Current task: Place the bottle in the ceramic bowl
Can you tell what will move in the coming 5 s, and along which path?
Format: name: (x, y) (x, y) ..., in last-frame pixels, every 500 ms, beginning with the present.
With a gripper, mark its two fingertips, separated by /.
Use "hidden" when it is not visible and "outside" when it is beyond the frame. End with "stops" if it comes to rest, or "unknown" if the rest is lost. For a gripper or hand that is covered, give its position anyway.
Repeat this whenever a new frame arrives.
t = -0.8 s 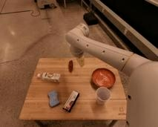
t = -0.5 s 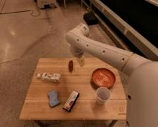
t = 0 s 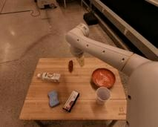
robot's right gripper: (80, 65)/(69, 53) (80, 65)/(69, 53) (78, 65)/(67, 54) (66, 67)/(54, 57) (57, 70)/(45, 62) (53, 75)/(40, 69) (53, 74)/(41, 68) (53, 77)/(42, 70) (54, 80)/(46, 71) (54, 81)/(48, 72) (53, 76)/(50, 73)

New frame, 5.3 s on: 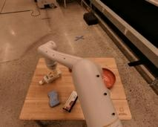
clear plastic bottle with white label: (51, 77) (55, 76) (59, 74) (64, 73) (70, 71) (76, 69) (83, 68) (89, 69) (95, 71) (98, 73) (100, 75)
robot's right gripper: (53, 75)/(51, 72) (58, 74)/(55, 70) (62, 71)/(59, 67) (66, 69)/(64, 67) (73, 65)/(72, 64) (79, 64)/(78, 63) (85, 64)/(84, 63) (91, 65)/(90, 65) (98, 70)/(95, 66) (101, 74)/(97, 67) (103, 77)/(96, 67)

